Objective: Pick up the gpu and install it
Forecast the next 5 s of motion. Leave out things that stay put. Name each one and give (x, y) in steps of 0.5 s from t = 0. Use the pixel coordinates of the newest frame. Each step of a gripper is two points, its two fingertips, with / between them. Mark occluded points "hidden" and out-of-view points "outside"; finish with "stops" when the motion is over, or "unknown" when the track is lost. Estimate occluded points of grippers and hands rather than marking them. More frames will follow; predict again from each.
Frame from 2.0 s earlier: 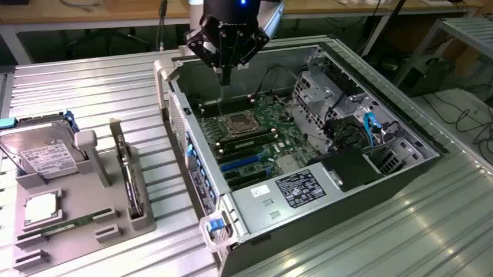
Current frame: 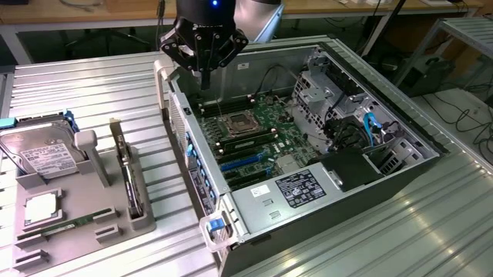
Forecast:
gripper: (205, 86)/(205, 86) (200, 87)/(200, 87) (197, 88)/(197, 88) (194, 89)/(194, 89) (191, 89)/(190, 89) (187, 90)/(187, 90) (185, 91)/(185, 91) (183, 91)/(183, 91) (179, 92)/(179, 92) (177, 93)/(177, 93) (175, 93)/(174, 93)

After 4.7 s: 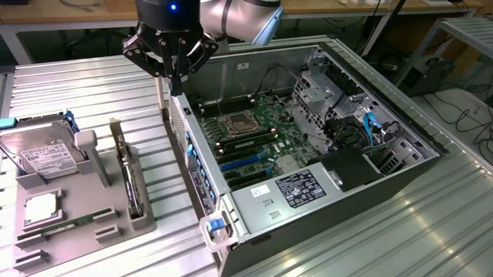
gripper: (176, 93)/(176, 93) (174, 93)/(173, 93) (170, 95)/(169, 95) (167, 95)/(167, 95) (165, 96)/(164, 96) (162, 97)/(162, 97) (160, 97)/(160, 97) (158, 98)/(158, 98) (156, 99)/(156, 99) (154, 99)/(154, 99) (152, 100)/(152, 100)

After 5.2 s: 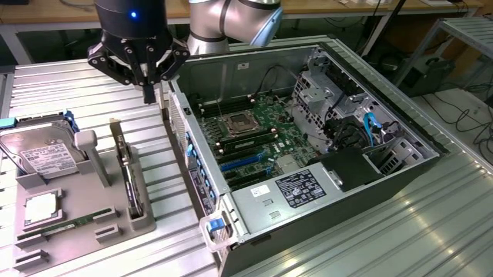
gripper: (151, 100)/(150, 100) (147, 101)/(147, 101) (144, 102)/(144, 102) (141, 103)/(140, 103) (137, 104)/(137, 104) (133, 105)/(133, 105) (129, 106)/(129, 106) (126, 107)/(126, 107) (122, 108)/(122, 108) (118, 112)/(117, 112) (117, 118)/(117, 118)

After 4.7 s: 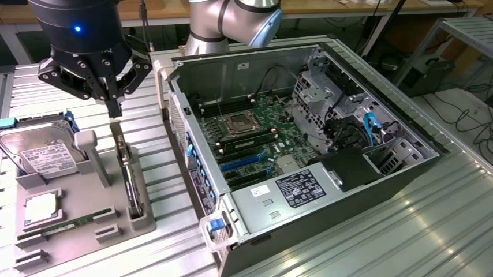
gripper: (117, 114)/(117, 114) (116, 120)/(116, 121) (113, 124)/(113, 124) (110, 127)/(110, 127) (110, 127)/(110, 127) (110, 127)/(110, 127) (110, 127)/(110, 127) (117, 126)/(102, 128) (125, 124)/(94, 129) (130, 122)/(88, 129) (130, 122)/(88, 130)

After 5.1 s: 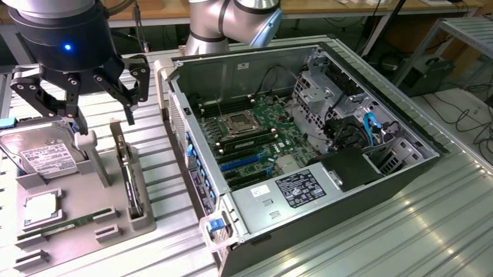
gripper: (130, 122)/(88, 130) (130, 122)/(88, 131) (130, 123)/(89, 132) (130, 125)/(89, 133) (131, 127)/(90, 136) (132, 130)/(92, 139) (133, 134)/(93, 143) (133, 136)/(94, 146) (134, 138)/(95, 148) (134, 141)/(96, 151) (135, 143)/(97, 153)

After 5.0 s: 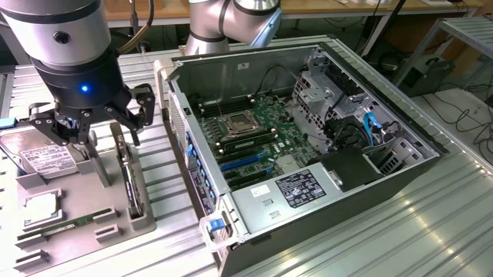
gripper: (135, 143)/(97, 153) (136, 146)/(98, 156) (136, 149)/(99, 159) (137, 152)/(101, 163) (138, 155)/(102, 165) (138, 157)/(103, 167) (139, 160)/(104, 170) (139, 162)/(104, 172) (140, 163)/(105, 173) (140, 165)/(105, 175) (140, 167)/(106, 178)

